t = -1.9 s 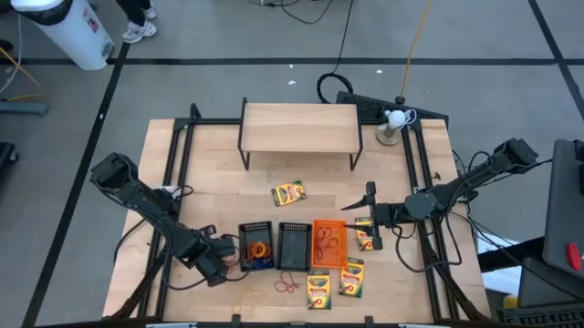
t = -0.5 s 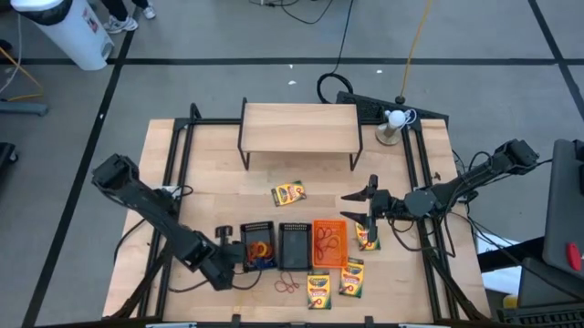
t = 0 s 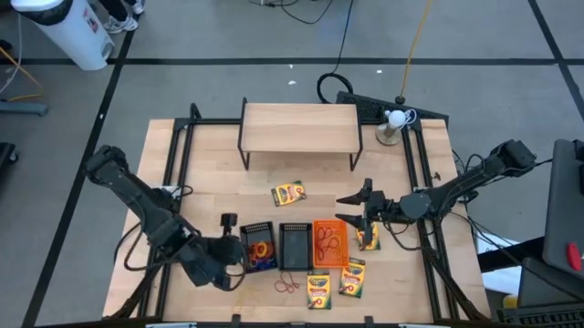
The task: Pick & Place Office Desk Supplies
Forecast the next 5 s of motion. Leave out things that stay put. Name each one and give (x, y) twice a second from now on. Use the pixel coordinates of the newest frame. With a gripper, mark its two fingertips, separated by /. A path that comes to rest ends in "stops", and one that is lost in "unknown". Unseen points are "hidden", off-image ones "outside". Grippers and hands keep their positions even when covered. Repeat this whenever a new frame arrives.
red string: hidden (291, 235) (312, 226) (326, 219) (331, 217) (332, 215) (332, 214) (330, 221) (329, 225) (329, 231) (329, 240)
robot's left gripper: (255, 251)/(255, 251) (287, 226)/(287, 226) (306, 219)/(306, 219) (325, 217)/(325, 217) (328, 216)/(328, 216) (328, 211)/(328, 211) (327, 216)/(327, 218) (326, 205)/(327, 219) (304, 180)/(309, 199) (298, 174)/(303, 193) (301, 183)/(305, 201)
robot's right gripper: (335, 213)/(336, 201) (332, 226)/(329, 213) (331, 227)/(329, 213) (330, 229)/(328, 215) (330, 229)/(328, 215) (330, 229)/(328, 218) (330, 223)/(329, 223) (330, 221)/(330, 221) (329, 220)/(329, 220) (331, 236)/(331, 236) (334, 241)/(333, 238)

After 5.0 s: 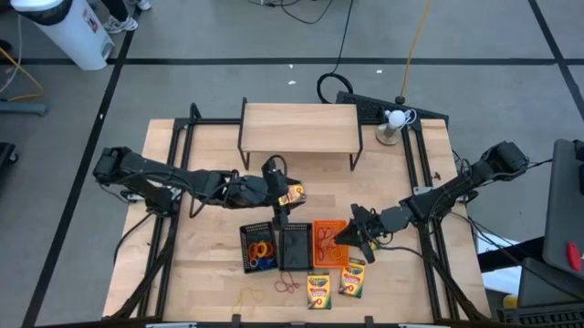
robot's left gripper: (301, 183)/(305, 201) (301, 186)/(306, 204) (302, 193)/(305, 212) (292, 207)/(294, 224) (259, 263)/(264, 279) (245, 292)/(251, 308) (237, 287)/(245, 301) (239, 285)/(248, 299) (239, 288)/(246, 300) stops
robot's right gripper: (334, 241)/(333, 238) (334, 245)/(332, 232) (338, 248)/(338, 234) (337, 253)/(331, 237) (341, 250)/(333, 228) (348, 243)/(343, 219) stops

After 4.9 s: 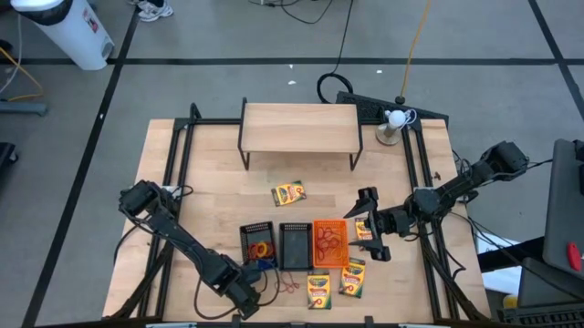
yellow string: hidden hidden hidden hidden hidden hidden (291, 261) (301, 252) (313, 241) (320, 235) (322, 228)
robot's left gripper: (242, 292)/(245, 297) (238, 292)/(242, 297) (237, 286)/(241, 292) (239, 285)/(243, 290) (238, 289)/(241, 292) (242, 297)/(242, 297) (262, 277)/(262, 277) (299, 245)/(299, 245) (319, 231)/(319, 231) (322, 226)/(322, 226) (325, 216)/(325, 216)
robot's right gripper: (349, 243)/(344, 218) (349, 243)/(344, 219) (348, 243)/(343, 219) (348, 243)/(343, 219) (349, 243)/(343, 219) (348, 243)/(343, 219) (346, 244)/(340, 220) (341, 242)/(335, 218) (337, 240)/(332, 218) (331, 232)/(326, 211) (332, 233)/(325, 213)

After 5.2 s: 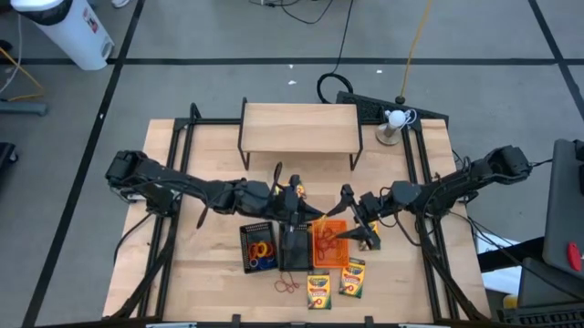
yellow string: (319, 225) (319, 220) (326, 218) (328, 219) (327, 224) (328, 230) (332, 239) (329, 242) stops
robot's left gripper: (325, 216)/(325, 216) (326, 212)/(326, 212) (332, 211)/(332, 211) (332, 209)/(332, 209) (331, 212)/(331, 219) (330, 208)/(328, 226) (320, 212)/(318, 230) (315, 209)/(315, 226) (314, 209)/(315, 226) (297, 233)/(296, 249) (288, 273)/(285, 291)
robot's right gripper: (334, 235)/(325, 216) (336, 239)/(326, 220) (332, 235)/(323, 217) (320, 216)/(319, 215) (320, 215)/(320, 215) (324, 231)/(324, 230) (331, 237)/(331, 237) (331, 238)/(331, 238) (329, 245)/(328, 234) (329, 232)/(329, 217) (326, 231)/(326, 215)

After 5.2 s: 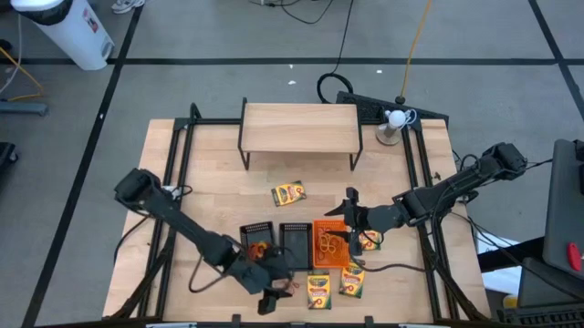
black basket with colorful rings: (259, 247) (257, 248) (256, 249) (254, 250) (253, 251) (252, 252) (253, 252) (254, 253) (255, 257) stops
robot's left gripper: (292, 279)/(291, 296) (288, 288)/(288, 304) (285, 294)/(284, 309) (289, 285)/(290, 301) (291, 280)/(292, 295) (290, 280)/(292, 294) (291, 289)/(291, 292) (291, 288)/(292, 293) (302, 294)/(302, 304) (299, 315)/(299, 325) (289, 313)/(290, 322)

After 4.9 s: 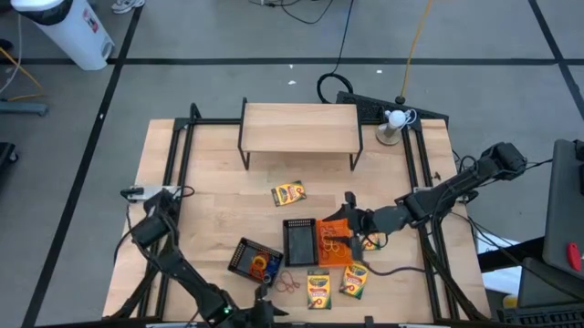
red string: (287, 283) hidden hidden hidden (287, 283) (287, 284) (288, 284) (292, 279) (300, 264) (315, 237) (320, 231)
black basket with colorful rings: (255, 261) (256, 252) (256, 245) (255, 247) (254, 249) (255, 249) stops
robot's left gripper: (289, 315)/(290, 324) (295, 297)/(297, 305) (298, 286)/(300, 294) (284, 281)/(287, 289) (280, 277)/(282, 285) (285, 277)/(287, 290) (287, 280)/(287, 281) (298, 281)/(298, 281) (296, 261)/(296, 261) (310, 234)/(310, 234) (317, 227)/(317, 227)

